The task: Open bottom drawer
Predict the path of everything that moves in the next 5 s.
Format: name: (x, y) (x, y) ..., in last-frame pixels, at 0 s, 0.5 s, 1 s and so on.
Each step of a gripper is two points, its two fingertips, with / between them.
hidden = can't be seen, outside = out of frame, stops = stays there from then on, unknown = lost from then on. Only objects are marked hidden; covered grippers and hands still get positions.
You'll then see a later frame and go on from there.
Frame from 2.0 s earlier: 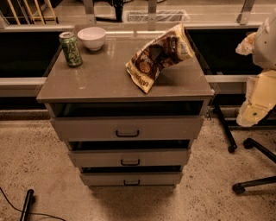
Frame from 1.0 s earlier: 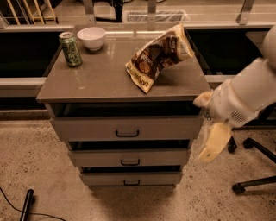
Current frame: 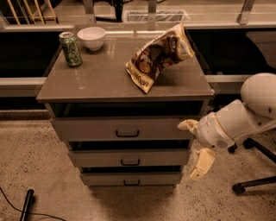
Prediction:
white gripper with yellow fingers: (178, 126)/(191, 179) (175, 134)/(188, 186) (172, 142)/(185, 193) (170, 151)/(182, 201) (172, 163)/(180, 211) (172, 167)/(180, 214) (171, 169)/(175, 214) (167, 175)/(169, 217) (168, 175)/(169, 216) (169, 175)/(170, 215) (165, 173)/(169, 211)

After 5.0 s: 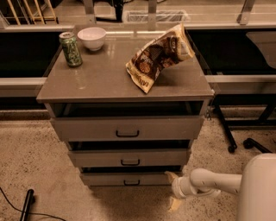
gray drawer with black handle: (131, 177) (131, 177) (131, 177) (131, 177) (131, 177) (131, 177) (131, 177) (131, 180) (131, 181) (131, 182) (131, 183)
white gripper with yellow fingers: (165, 173)/(169, 211) (162, 171)/(167, 209) (160, 173)/(166, 209) (160, 172)/(166, 207) (161, 169)/(166, 204) (162, 168)/(165, 199) (162, 171)/(163, 191) (161, 175)/(163, 195) (160, 173)/(163, 201) (159, 171)/(164, 206) (159, 176)/(163, 207)

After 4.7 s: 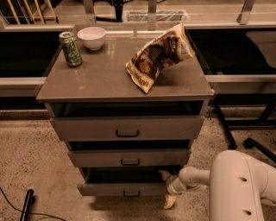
gray drawer with black handle: (131, 182) (131, 184) (131, 185) (131, 192) stops
white gripper with yellow fingers: (159, 171)/(164, 208) (158, 179)/(162, 207) (157, 187)/(159, 206) (154, 198)/(157, 213) (152, 196)/(156, 215) (151, 189)/(158, 216) (151, 186)/(165, 219) (149, 182)/(162, 219) (153, 181)/(160, 205) (158, 184)/(160, 191) (159, 187)/(160, 190)

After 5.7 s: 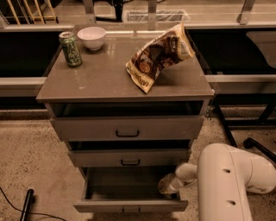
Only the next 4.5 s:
gray drawer with black handle: (131, 190) (131, 191) (131, 194) (131, 195) (131, 196) (131, 198) (131, 200) (131, 201) (131, 203) (131, 205)
white gripper with yellow fingers: (158, 188)/(160, 191) (157, 193)/(159, 196) (156, 202)/(157, 204) (154, 204)/(156, 207) (153, 205)/(155, 208) (155, 208)/(157, 211) (157, 211)/(159, 215) (156, 214)/(158, 217) (155, 217)/(158, 219) (154, 219)/(157, 219)

